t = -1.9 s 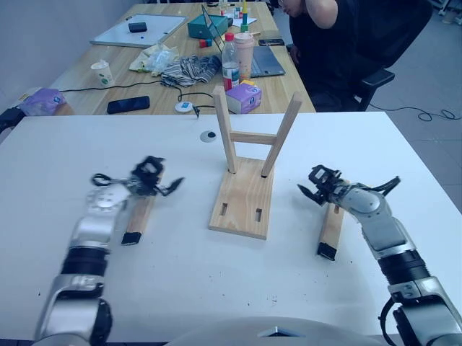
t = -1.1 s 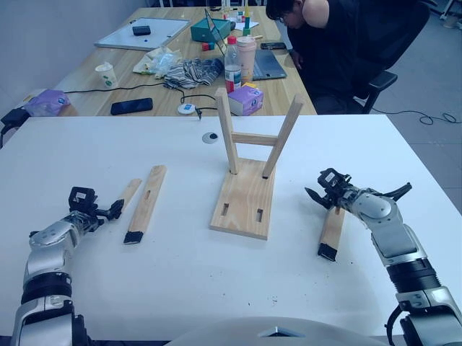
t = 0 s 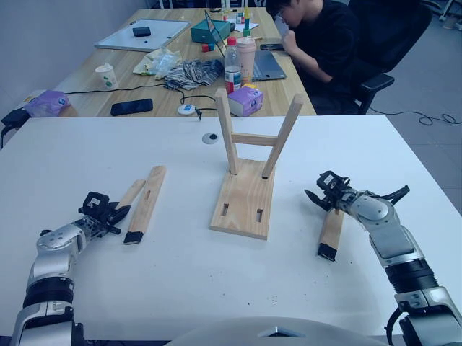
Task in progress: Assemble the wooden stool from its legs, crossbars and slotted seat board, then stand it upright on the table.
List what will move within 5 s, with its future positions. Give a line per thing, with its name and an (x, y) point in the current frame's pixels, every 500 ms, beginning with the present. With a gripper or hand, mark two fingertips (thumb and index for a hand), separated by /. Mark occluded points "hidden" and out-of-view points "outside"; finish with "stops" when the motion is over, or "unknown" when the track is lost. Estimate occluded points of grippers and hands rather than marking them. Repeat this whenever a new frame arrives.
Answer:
short wooden crossbar: (126, 199) (118, 78) (228, 54) (247, 58) (264, 73) (345, 136) (355, 180) (356, 184) (358, 188) (357, 191) (352, 189)
slotted wooden leg with black tip: (334, 218) (334, 218) (334, 218) (334, 218) (334, 218) (334, 218) (334, 218) (335, 218) (335, 218) (339, 218) (345, 216)
left gripper: (120, 203)/(130, 206) (107, 89)/(123, 95) (204, 72)/(221, 87) (224, 74)/(240, 91) (210, 78)/(230, 97) (166, 83)/(195, 102) (163, 92)/(192, 108) (163, 94)/(192, 110) (163, 97)/(191, 112) (163, 100)/(191, 115) (164, 103)/(191, 117)
right gripper: (304, 190)/(327, 174) (373, 33)/(400, 40) (262, 29)/(286, 33) (244, 32)/(262, 35) (268, 48)/(283, 51) (347, 122)/(361, 122) (358, 167)/(371, 170) (359, 172)/(371, 174) (360, 176)/(371, 178) (358, 180)/(368, 181) (351, 176)/(363, 178)
hand on the left: outside (278, 38)/(279, 33) (278, 41)/(278, 37) (280, 39)/(279, 35) (280, 39)/(279, 37) (275, 38)/(275, 46) (276, 40)/(276, 47) (276, 43)/(275, 49) (275, 46)/(275, 51) stops
hand on the right: (291, 32)/(287, 31) (284, 33)/(280, 35) (285, 38)/(280, 40) outside outside outside outside outside outside outside outside

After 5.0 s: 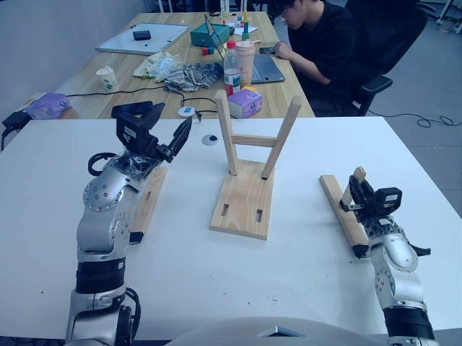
short wooden crossbar: (352, 189) (365, 196) (369, 199) (381, 197) (397, 192) (359, 185) (347, 173) (323, 171) (317, 172) (314, 174) (310, 174)
slotted wooden leg with black tip: (345, 216) (359, 225) (363, 228) (375, 225) (389, 222) (357, 219) (347, 209) (323, 204) (319, 205) stops
left gripper: (165, 103)/(191, 118) (164, 102)/(190, 116) (163, 102)/(190, 116) (163, 102)/(190, 116) (164, 102)/(190, 116) (165, 102)/(192, 115) (167, 102)/(194, 115) (177, 100)/(204, 116) (182, 101)/(209, 117) (186, 101)/(211, 118) (181, 104)/(208, 119)
right gripper: (351, 176)/(362, 178) (363, 183)/(376, 185) (367, 185)/(380, 187) (379, 185)/(392, 187) (395, 177)/(409, 179) (353, 169)/(367, 170) (342, 156)/(356, 157) (318, 156)/(331, 156) (309, 159)/(323, 157) (303, 163)/(319, 158) (300, 157)/(312, 151)
hand on the left: (274, 48)/(274, 53) (278, 48)/(278, 53) (280, 48)/(279, 53) (280, 48)/(279, 53) (279, 46)/(279, 52) (272, 42)/(274, 49) (273, 42)/(273, 48) (277, 40)/(277, 47) stops

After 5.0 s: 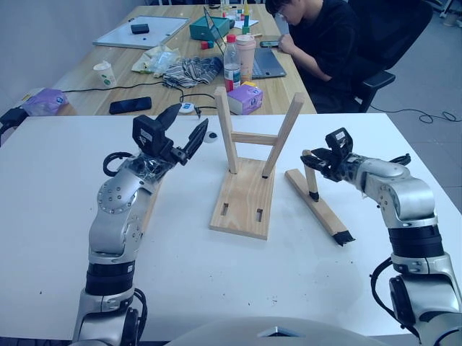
short wooden crossbar: (310, 174) (311, 174) (322, 169) (331, 177) (332, 185) (344, 185) (356, 184) (355, 185) (354, 186) (371, 160) (416, 92)
slotted wooden leg with black tip: (319, 206) (319, 206) (320, 199) (324, 205) (326, 210) (335, 211) (344, 209) (345, 209) (345, 210) (357, 180) (386, 105)
right gripper: (300, 157)/(312, 151) (302, 160)/(315, 154) (320, 154)/(332, 152) (332, 161)/(344, 163) (333, 172)/(345, 174) (346, 174)/(358, 176) (357, 175)/(370, 177) (347, 185)/(363, 183) (336, 196)/(356, 190) (342, 180)/(365, 175) (371, 127)/(398, 125)
hand on the left: (278, 40)/(277, 47) (275, 40)/(276, 47) (276, 40)/(277, 47) (277, 44)/(277, 50) (278, 46)/(278, 52) (279, 47)/(280, 53) (281, 47)/(281, 52) (281, 45)/(281, 51) (281, 43)/(281, 49) (283, 44)/(283, 50) (289, 48)/(287, 53)

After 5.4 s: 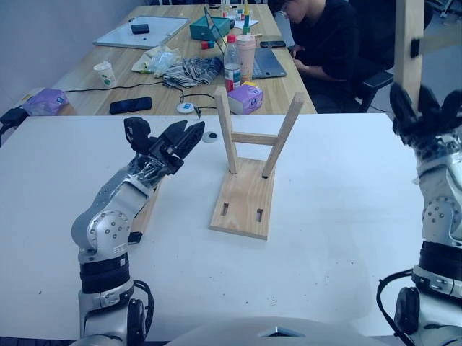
short wooden crossbar: (451, 37) (343, 75) (312, 93) (293, 110) (251, 143) (250, 166) (249, 189) (243, 192) (258, 195) (268, 204) (274, 210)
slotted wooden leg with black tip: (409, 45) (270, 107) (234, 130) (221, 143) (204, 157) (204, 175) (204, 193) (200, 192) (217, 190) (226, 204) (232, 213)
wooden seat board with two attached legs: (248, 178) (248, 178) (248, 178) (248, 178) (248, 178) (253, 181) (258, 183) (251, 186) (253, 186) (254, 187) (255, 190)
left gripper: (187, 120)/(204, 123) (219, 117)/(233, 129) (237, 120)/(245, 133) (242, 126)/(246, 139) (216, 143)/(223, 158) (219, 164)/(222, 181) (221, 184)/(222, 204) (216, 187)/(215, 206) (231, 187)/(233, 205) (232, 216)/(234, 232) (181, 209)/(193, 221)
right gripper: (394, 84)/(424, 86) (294, 155)/(310, 138) (268, 179)/(280, 158) (269, 192)/(278, 172) (295, 205)/(298, 190) (295, 208)/(298, 194) (295, 211)/(299, 198) (293, 214)/(298, 201) (293, 218)/(299, 205) (294, 218)/(299, 206) (305, 212)/(313, 201)
hand on the left: (294, 51)/(291, 55) (293, 51)/(290, 55) (288, 45)/(286, 50) (282, 39)/(279, 43) (275, 40)/(267, 33) (265, 41)/(258, 35) (256, 42)/(249, 36) (248, 41)/(240, 37) stops

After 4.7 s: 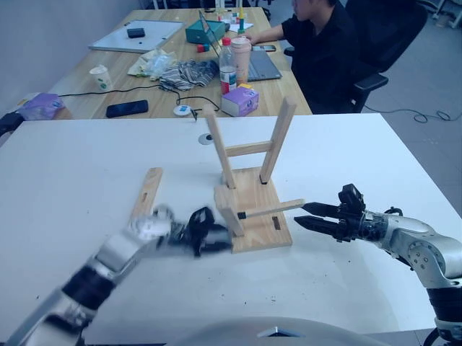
short wooden crossbar: (271, 209) (276, 211) (277, 212) (277, 212) (277, 212) (277, 212) (277, 212) (277, 212) (277, 212) (277, 212) (255, 211)
slotted wooden leg with black tip: (229, 210) (234, 214) (235, 215) (235, 215) (235, 215) (235, 215) (235, 215) (235, 215) (235, 215) (235, 215) (212, 208)
slotted wooden leg with black tip: (145, 204) (145, 204) (145, 204) (164, 151) (211, 52) (242, 71) (254, 74) (280, 65) (335, 61) (341, 78) (309, 150)
wooden seat board with two attached legs: (255, 188) (255, 191) (256, 191) (256, 191) (256, 191) (256, 191) (256, 191) (256, 191) (256, 191) (256, 191) (245, 193)
left gripper: (230, 230)/(232, 245) (148, 196)/(167, 205) (134, 206)/(151, 210) (154, 162)/(169, 166) (198, 70)/(214, 79) (218, 100)/(236, 111) (225, 108)/(240, 121) (213, 133)/(226, 155) (220, 187)/(234, 222) (234, 204)/(245, 232) (213, 203)/(221, 224)
right gripper: (294, 218)/(300, 206) (312, 208)/(322, 198) (315, 203)/(326, 193) (320, 124)/(337, 119) (306, 0)/(327, 6) (257, 0)/(258, 28) (254, 4)/(253, 25) (278, 14)/(289, 32) (334, 23)/(347, 43) (329, 59)/(344, 70) (297, 138)/(305, 133)
hand on the left: (244, 40)/(238, 37) (249, 40)/(242, 36) (251, 40)/(244, 35) (251, 38)/(244, 34) (251, 35)/(244, 31) outside outside outside (282, 4)/(284, 0) outside outside

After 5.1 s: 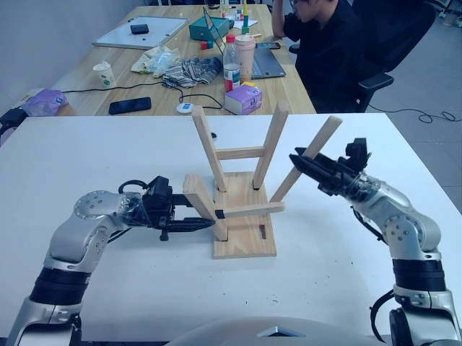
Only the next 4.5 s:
short wooden crossbar: (250, 210) (243, 210) (242, 208) (241, 205) (242, 204) (241, 204) (239, 208) (236, 213) (227, 206) (218, 195)
slotted wooden leg with black tip: (206, 207) (199, 206) (199, 205) (198, 204) (198, 204) (198, 204) (195, 210) (191, 219) (183, 210) (174, 195)
slotted wooden leg with black tip: (301, 167) (293, 193) (292, 195) (291, 196) (287, 194) (283, 193) (281, 195) (278, 199) (268, 193) (257, 184)
wooden seat board with two attached legs: (243, 193) (238, 194) (236, 192) (234, 191) (233, 190) (233, 190) (231, 190) (226, 190) (222, 185) (218, 177)
left gripper: (206, 202)/(215, 222) (199, 200)/(209, 221) (199, 199)/(208, 219) (198, 198)/(207, 218) (198, 198)/(207, 218) (204, 199)/(207, 219) (205, 209)/(206, 228) (203, 224)/(206, 240) (198, 165)/(204, 194) (193, 87)/(201, 133)
right gripper: (289, 155)/(296, 148) (279, 190)/(282, 178) (277, 198)/(277, 183) (276, 206)/(273, 188) (272, 207)/(268, 187) (268, 206)/(265, 187) (265, 209)/(262, 190) (263, 214)/(259, 193) (253, 207)/(251, 187) (241, 198)/(242, 179)
hand on the left: outside (274, 5)/(266, 6) (267, 17)/(259, 16) (259, 28)/(251, 26) (253, 34)/(246, 32) (253, 37)/(246, 35) (252, 37)/(245, 35) (250, 37)/(243, 35) (251, 37)/(244, 35) (253, 36)/(247, 34)

